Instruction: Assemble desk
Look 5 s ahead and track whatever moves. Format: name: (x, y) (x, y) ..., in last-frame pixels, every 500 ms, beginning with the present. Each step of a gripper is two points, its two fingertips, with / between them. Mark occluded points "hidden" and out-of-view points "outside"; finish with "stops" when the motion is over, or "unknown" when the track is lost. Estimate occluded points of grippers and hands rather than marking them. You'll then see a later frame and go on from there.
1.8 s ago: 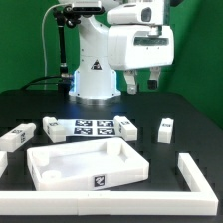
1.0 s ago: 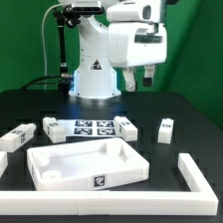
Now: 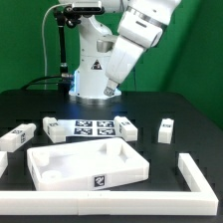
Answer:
white square tabletop: (88, 164) (88, 164) (88, 164) (88, 164) (88, 164) (88, 164) (88, 164) (88, 164) (88, 164) (82, 166) (100, 172)
gripper: (111, 93)/(117, 87) (113, 104)/(110, 92) (111, 107)/(104, 91) (98, 108)/(93, 89) (93, 105)/(85, 91) (72, 136)/(66, 121) (63, 148)/(60, 134) (81, 158)/(78, 143) (79, 155)/(77, 146) (77, 151)/(77, 149) (83, 151)/(83, 150)

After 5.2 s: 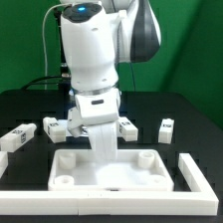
white square tabletop: (110, 174) (129, 175) (132, 176) stops
gripper: (103, 156)/(103, 154) (131, 160)/(130, 158) (131, 161)/(131, 159) (133, 169)/(129, 152) (133, 170)/(129, 152) (135, 162)/(134, 144) (156, 142)/(167, 127) (159, 133)/(181, 122) (165, 124)/(194, 120) (158, 122)/(187, 123) (153, 127)/(181, 127)

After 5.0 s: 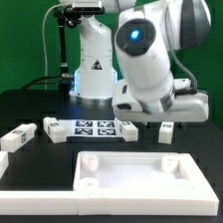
white table leg: (166, 131) (166, 131) (166, 131) (169, 132) (169, 132) (165, 106) (166, 106) (166, 93) (158, 87) (173, 97) (197, 105)
gripper: (153, 127)/(181, 127) (153, 131)/(180, 131) (156, 133)/(183, 133) (164, 133)/(176, 133) (164, 133)/(176, 133) (160, 103)/(173, 102) (158, 104)/(171, 102) (157, 89)/(172, 85) (149, 75)/(165, 72) (161, 73)/(178, 71) (188, 83)/(205, 81)

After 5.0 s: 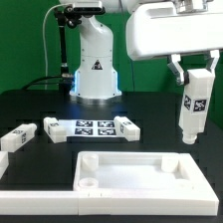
white table leg: (197, 105) (197, 118) (195, 130) (192, 139) (188, 149) (188, 153) (189, 157) (187, 156) stops
gripper: (188, 83)/(205, 81) (192, 93)/(208, 91) (188, 111)/(205, 109) (183, 122)/(199, 119) (179, 126)/(195, 124) (179, 128)/(196, 126) (181, 136)/(197, 133) (175, 137)/(202, 133) (170, 138)/(207, 132) (167, 130)/(204, 124) (165, 129)/(202, 123)

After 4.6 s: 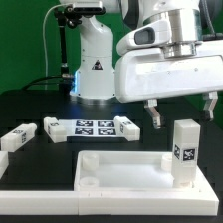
gripper: (165, 128)/(203, 122) (170, 134)/(207, 127) (175, 149)/(213, 141) (182, 146)/(201, 144) (175, 144)/(191, 146) (177, 142)/(186, 147) (171, 143)/(195, 147) (171, 143)/(211, 141) (175, 139)/(213, 134) (178, 138)/(197, 138) (186, 137)/(197, 142)

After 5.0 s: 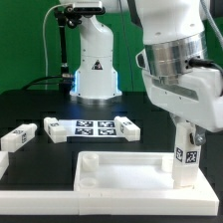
gripper: (186, 137)/(197, 142) (187, 137)/(199, 143) (172, 141)/(210, 142) (168, 141)/(207, 136) (178, 139)/(196, 138) (181, 137)/(198, 140) (189, 137)/(197, 143) (177, 138)/(209, 145) (171, 138)/(212, 140) (168, 142)/(200, 138) (176, 140)/(194, 140)

